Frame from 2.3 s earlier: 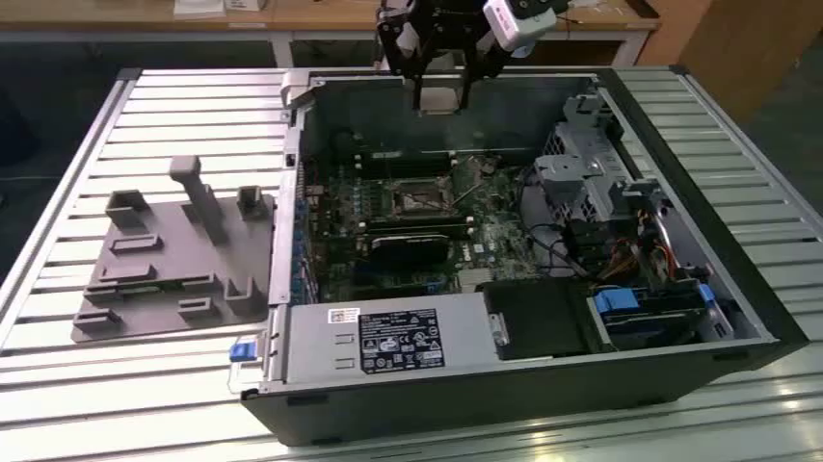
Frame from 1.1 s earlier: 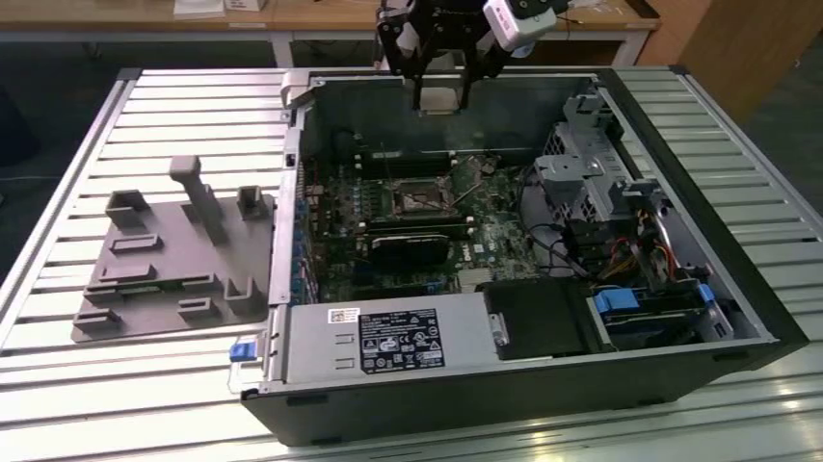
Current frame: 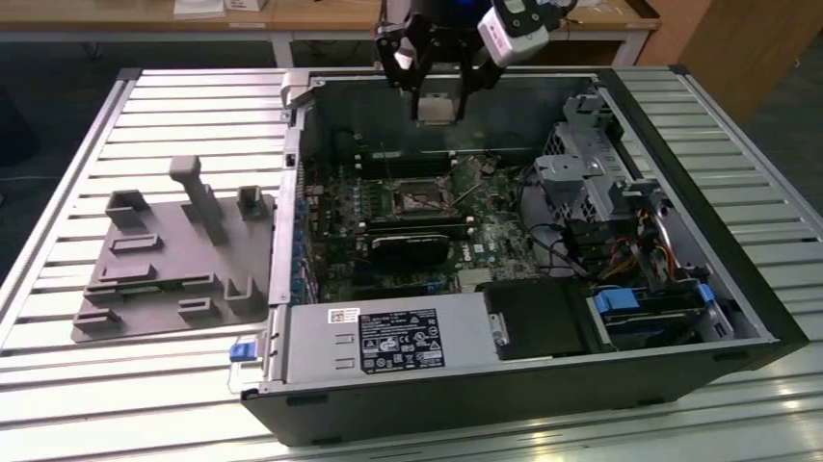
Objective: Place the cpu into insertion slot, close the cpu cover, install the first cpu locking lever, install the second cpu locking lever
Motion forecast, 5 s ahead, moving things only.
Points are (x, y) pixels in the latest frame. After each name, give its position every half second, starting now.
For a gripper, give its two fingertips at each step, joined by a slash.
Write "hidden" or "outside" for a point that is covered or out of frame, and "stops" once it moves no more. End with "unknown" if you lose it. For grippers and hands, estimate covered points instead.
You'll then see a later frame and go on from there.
square silver CPU chip: (436, 110) (435, 117) (435, 123) (435, 127) (435, 131) (435, 135) (435, 139) (435, 142) (435, 145) stops
gripper: (453, 125)/(417, 125) (452, 131)/(416, 131) (451, 136)/(415, 136) (451, 141)/(415, 140) (451, 145)/(416, 142) (452, 149)/(417, 144) (452, 153)/(418, 146) (453, 157)/(419, 148) (453, 160)/(421, 150) (453, 164)/(422, 151) (453, 168)/(424, 153)

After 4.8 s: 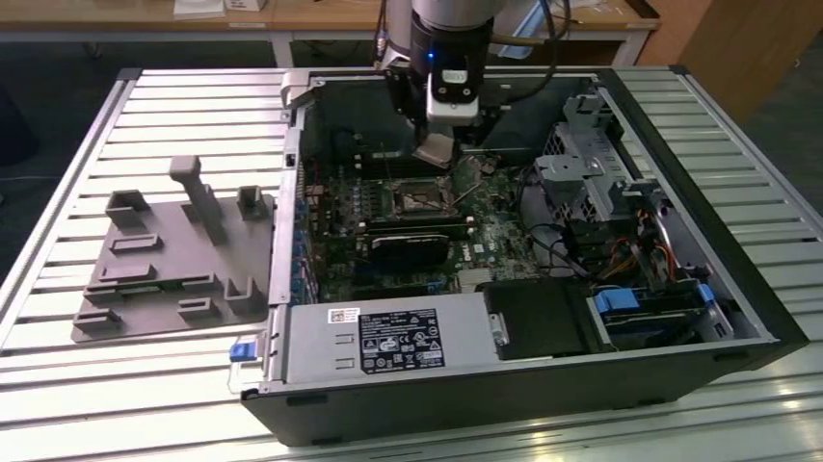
square silver CPU chip: (436, 150) (436, 152) (436, 155) (436, 157) (436, 159) (436, 161) (436, 163) (436, 166) stops
gripper: (453, 166)/(423, 152) (453, 169)/(425, 154) (452, 172)/(426, 155) (452, 175)/(427, 157) (451, 178)/(429, 158) (450, 180)/(430, 160) (449, 182)/(430, 161) (448, 185)/(432, 162) (447, 187)/(433, 164) stops

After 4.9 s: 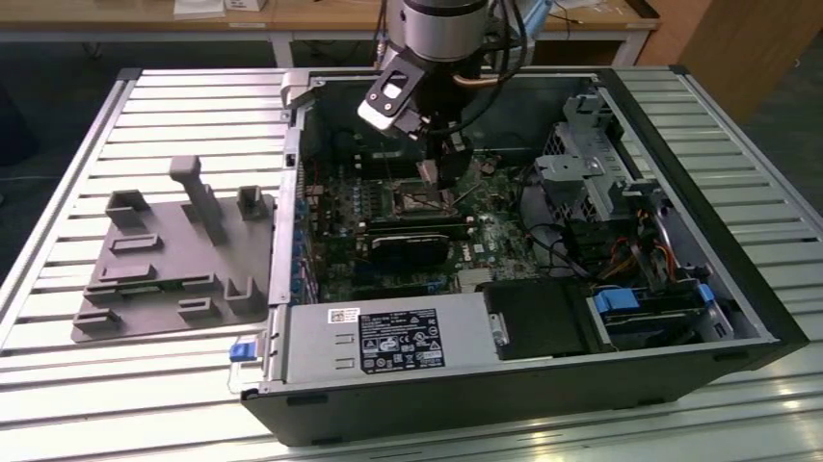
square silver CPU chip: (435, 171) (433, 172) (432, 173) (431, 176) (430, 177) (429, 179) (428, 181) (427, 184) (426, 186) stops
gripper: (444, 192)/(434, 168) (441, 194)/(432, 170) (438, 195)/(430, 171) (435, 197)/(430, 173) (433, 197)/(428, 174) (431, 198)/(427, 174) (429, 199)/(426, 176) (428, 202)/(425, 179) (427, 204)/(424, 181) stops

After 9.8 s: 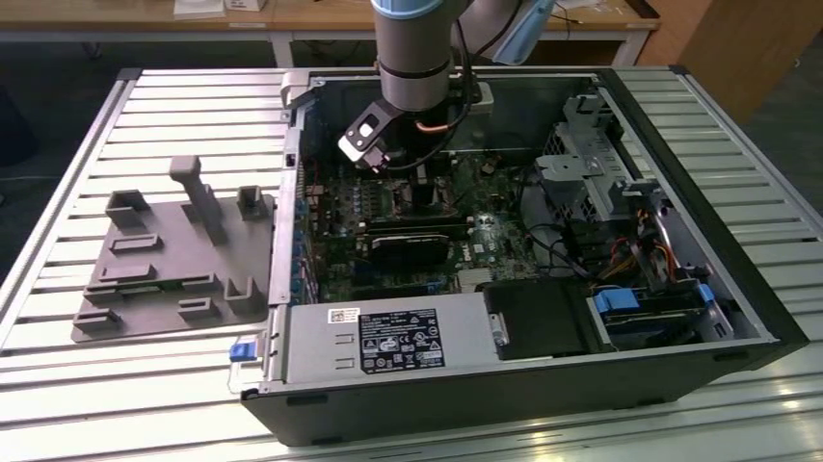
gripper: (420, 213)/(417, 191) (420, 213)/(417, 191) (420, 214)/(417, 189) (420, 214)/(417, 188) (421, 210)/(417, 184) (421, 205)/(418, 179) (422, 200)/(418, 174) (422, 196)/(419, 169) (423, 195)/(419, 168) (422, 192)/(419, 171) (422, 188)/(420, 175)

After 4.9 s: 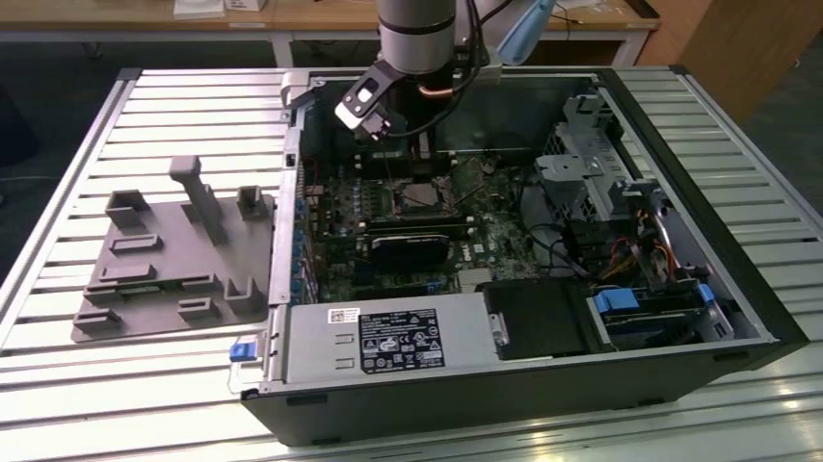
gripper: (422, 188)/(420, 175) (421, 183)/(421, 180) (421, 181)/(421, 181) (425, 181)/(425, 180) (425, 179)/(425, 178) (425, 175)/(425, 174) (426, 171)/(426, 170) stops

